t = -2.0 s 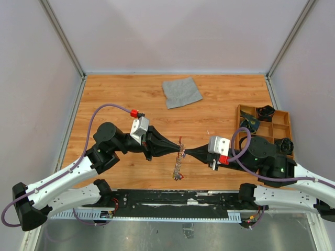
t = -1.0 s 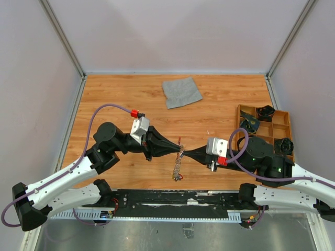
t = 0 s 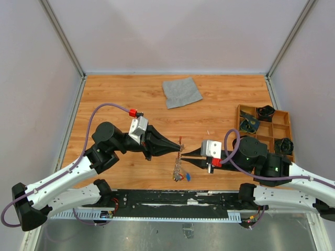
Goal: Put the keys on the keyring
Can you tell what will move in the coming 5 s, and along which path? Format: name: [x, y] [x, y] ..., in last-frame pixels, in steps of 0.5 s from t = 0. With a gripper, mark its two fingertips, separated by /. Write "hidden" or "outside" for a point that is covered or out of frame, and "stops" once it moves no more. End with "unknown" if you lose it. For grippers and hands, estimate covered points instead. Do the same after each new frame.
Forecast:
red-handled keyring holder with rings: [178, 158] [178, 157] [178, 158] [179, 158] [182, 159] [187, 161] [188, 160] [187, 159] [186, 159] [185, 158] [182, 154]
key with blue tag: [186, 176] [190, 167] stops
robot's left gripper: [180, 148]/[180, 148] [180, 148]/[180, 148] [180, 148]/[180, 148] [179, 149]/[179, 149] [178, 141]/[178, 150] [182, 144]/[183, 154] [185, 146]/[186, 155] [186, 150]/[186, 153] [186, 151]/[186, 153] [185, 149]/[185, 149] [182, 144]/[182, 144]
robot's right gripper: [181, 158]/[181, 155] [185, 155]/[186, 148] [179, 153]/[179, 149] [179, 152]/[179, 151] [186, 151]/[186, 151] [192, 152]/[192, 152] [191, 153]/[191, 152] [190, 153]/[190, 153] [188, 153]/[188, 153] [189, 152]/[191, 146] [203, 144]/[208, 137]

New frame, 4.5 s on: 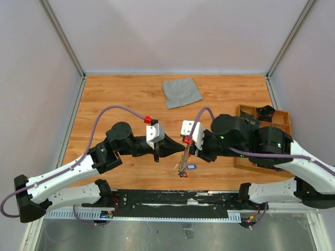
red-handled keyring holder with rings: [185, 157] [181, 153] [178, 149] [175, 145] [169, 145] [171, 146] [169, 144] [171, 143] [175, 143] [177, 132] [189, 142]
key with blue tag: [190, 167] [190, 167] [189, 167] [189, 167] [188, 166] [188, 166] [187, 164] [192, 156] [197, 147] [203, 141] [204, 140]
robot's left gripper: [185, 149]/[185, 149] [182, 144]/[182, 144] [172, 136]/[172, 136] [171, 137]/[171, 137] [171, 137]/[171, 137] [171, 137]/[171, 137] [171, 137]/[171, 137] [171, 137]/[171, 137] [174, 134]/[174, 134] [181, 126]/[181, 126] [188, 132]/[188, 132]
robot's right gripper: [190, 152]/[192, 145] [203, 144]/[208, 137] [196, 166]/[203, 165] [186, 166]/[191, 167] [188, 168]/[192, 169] [186, 168]/[189, 168] [188, 167]/[188, 167] [191, 159]/[191, 159] [199, 145]/[199, 145] [206, 139]/[206, 139] [207, 137]/[207, 137]

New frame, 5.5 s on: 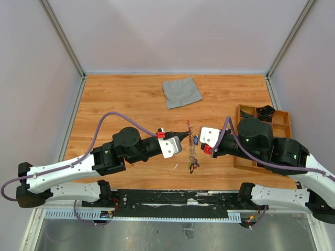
red-handled keyring holder with rings: [192, 145] [188, 144] [188, 142] [186, 140] [188, 142] [188, 140] [187, 141] [188, 143] stops
robot's right gripper: [200, 137]/[200, 136] [199, 133]/[199, 133] [199, 131]/[199, 131] [201, 130]/[201, 130] [199, 130]/[199, 130] [198, 132]/[198, 131] stops

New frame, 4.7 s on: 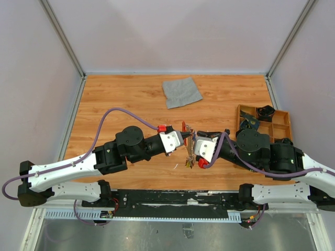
red-handled keyring holder with rings: [188, 144] [188, 143] [187, 142] [187, 142] [187, 143] [188, 144] [188, 143] [187, 143] [188, 143] [186, 152] [187, 156]
key with blue tag: [194, 136] [193, 137] [193, 137] [192, 137] [192, 138] [193, 138] [193, 138] [192, 138] [194, 139] [192, 148] [193, 155]
robot's left gripper: [191, 134]/[191, 134] [191, 134]/[191, 134] [191, 134]/[191, 134] [190, 135]/[190, 135] [191, 136]/[191, 136] [191, 135]/[191, 135] [191, 134]/[191, 134] [191, 135]/[191, 135] [190, 134]/[190, 134] [187, 143]/[187, 143] [188, 151]/[188, 151]
robot's right gripper: [198, 132]/[198, 132] [197, 132]/[197, 132] [197, 131]/[197, 131] [196, 133]/[196, 133] [195, 134]/[195, 134] [197, 136]/[197, 136] [196, 137]/[197, 136] [195, 137]/[196, 135] [194, 145]/[196, 139] [202, 142]/[203, 138] [191, 154]/[192, 149]

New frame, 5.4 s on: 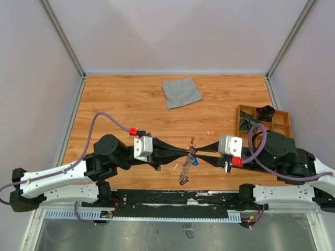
red-handled keyring holder with rings: [188, 161] [189, 161] [188, 160] [190, 161] [193, 163] [193, 163] [191, 163] [191, 163] [190, 160] [185, 156] [182, 153]
key with blue tag: [194, 160] [195, 160] [193, 160] hidden hidden hidden hidden hidden [192, 153] [189, 150] [186, 147]
robot's left gripper: [189, 152]/[189, 152] [190, 153]/[190, 153] [189, 153]/[189, 153] [187, 148]/[188, 156] [189, 151]/[190, 158] [192, 153]/[192, 160] [191, 152]/[192, 159] [192, 156]/[192, 156] [190, 152]/[190, 152] [184, 147]/[184, 147] [182, 144]/[182, 144]
robot's right gripper: [191, 154]/[191, 150] [190, 154]/[190, 151] [189, 153]/[189, 153] [190, 151]/[190, 151] [197, 154]/[197, 153] [196, 154]/[196, 153] [195, 155]/[195, 155] [193, 156]/[193, 156] [195, 153]/[196, 146] [199, 143]/[202, 138] [189, 143]/[192, 139]

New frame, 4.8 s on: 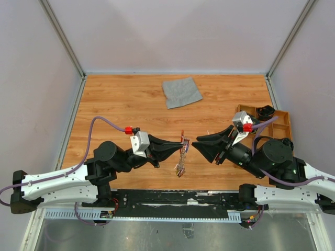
red-handled keyring holder with rings: [182, 153] [182, 153] [182, 152] [182, 153] [180, 153] [183, 160] [186, 166] [186, 166] [185, 165] stops
key with blue tag: [186, 146] [186, 148] [184, 149] [186, 148] [185, 149] [188, 156] [189, 162] stops
robot's left gripper: [182, 145]/[182, 145] [182, 144]/[182, 144] [181, 144]/[181, 144] [181, 144]/[181, 144] [181, 144]/[181, 144] [183, 151]/[183, 151] [184, 156]/[184, 156] stops
robot's right gripper: [192, 142]/[195, 138] [186, 145]/[188, 142] [185, 145]/[185, 144] [187, 145]/[187, 144] [189, 146]/[190, 145] [191, 151]/[192, 146] [187, 160]/[187, 153] [184, 161]/[184, 156] [184, 162]/[185, 156] [184, 160]/[184, 157] [183, 158]/[184, 158]

